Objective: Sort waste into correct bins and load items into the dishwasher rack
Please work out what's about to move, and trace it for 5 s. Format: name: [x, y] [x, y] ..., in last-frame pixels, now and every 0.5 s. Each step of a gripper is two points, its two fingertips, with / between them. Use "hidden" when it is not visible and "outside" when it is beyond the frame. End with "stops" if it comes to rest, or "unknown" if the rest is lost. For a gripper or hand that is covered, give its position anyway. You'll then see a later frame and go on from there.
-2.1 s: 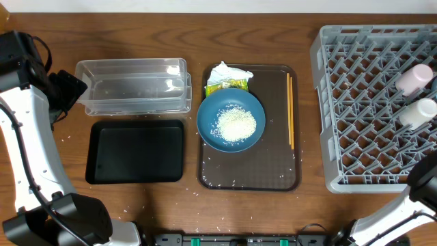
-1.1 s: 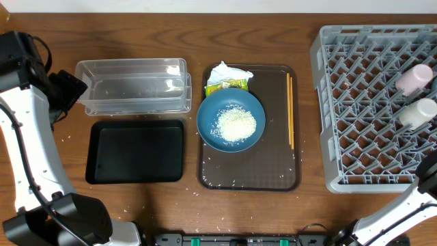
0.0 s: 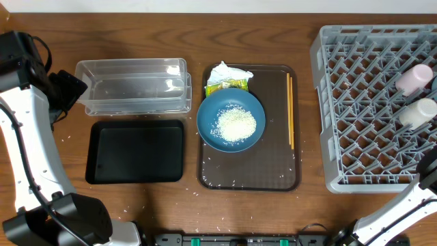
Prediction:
right gripper: outside outside outside outside [335, 46]/[352, 51] [304, 60]/[322, 62] [276, 80]/[294, 81] [279, 90]/[295, 90] [281, 97]/[294, 97] [281, 99]/[293, 99] [281, 101]/[292, 101]

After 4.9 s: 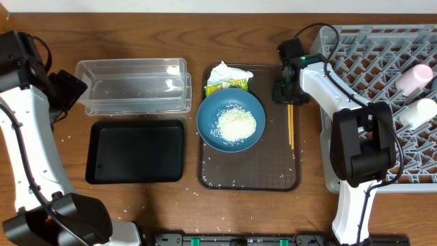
wooden chopstick: [289, 109] [286, 108] [291, 90] [331, 57] [343, 62] [333, 93] [333, 93] [333, 93] hidden hidden hidden
right gripper: [281, 100]/[292, 100] [283, 102]/[289, 102] [289, 83]/[293, 83] [330, 50]/[333, 50] [342, 57]/[345, 57] [338, 66]/[352, 66] [307, 75]/[322, 76] [281, 87]/[296, 87] [283, 103]/[296, 103] [284, 105]/[295, 105] [285, 106]/[291, 106]

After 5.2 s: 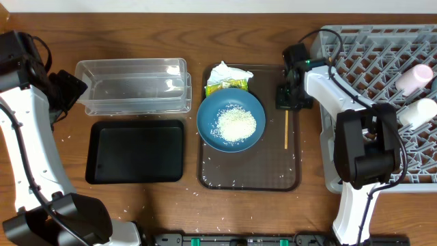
wooden chopstick: [287, 113] [324, 78] [338, 65] [338, 67] [334, 92] stops
left gripper: [76, 93]/[67, 104] [76, 93]/[67, 104] [76, 93]/[67, 104] [76, 93]/[67, 104] [76, 93]/[67, 104] [76, 93]/[67, 104] [76, 93]/[67, 104] [76, 93]/[67, 103] [76, 92]/[66, 103] [96, 85]/[85, 100] [208, 87]/[193, 90]
right gripper: [285, 106]/[289, 106] [323, 71]/[327, 72] [339, 59]/[342, 60] [339, 62]/[343, 63] [333, 63]/[353, 65] [348, 63]/[367, 67] [399, 68]/[414, 76] [423, 72]/[436, 83] stops

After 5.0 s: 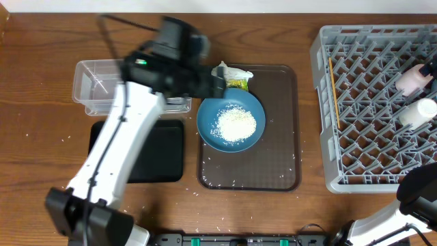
left gripper: [208, 87]/[193, 90] [260, 113]/[242, 112] [268, 122]/[251, 119] [269, 127]/[255, 123] [265, 126]/[258, 124] [264, 125]/[259, 124] [263, 123]/[259, 121] [263, 121]/[259, 120] [263, 121]/[259, 120] stops

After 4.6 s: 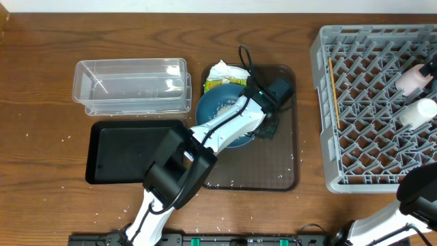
blue bowl: [229, 115] [227, 115] [225, 113] [194, 107] [162, 111] [144, 124] [150, 130] [154, 135] [152, 136] [145, 134] [140, 133]
pile of white rice: [233, 120] [230, 120] [219, 114] [188, 116] [156, 122] [138, 133] [144, 139] [148, 145] [145, 151] [139, 156] [139, 160]
left gripper: [262, 124]/[258, 123] [260, 124]/[256, 122] [258, 116]/[254, 115] [226, 100]/[222, 99] [187, 94]/[183, 95] [161, 100]/[158, 103] [165, 103]/[162, 106] [167, 107]/[163, 110] [158, 109]/[155, 112] [145, 107]/[142, 110] [136, 106]/[133, 109]

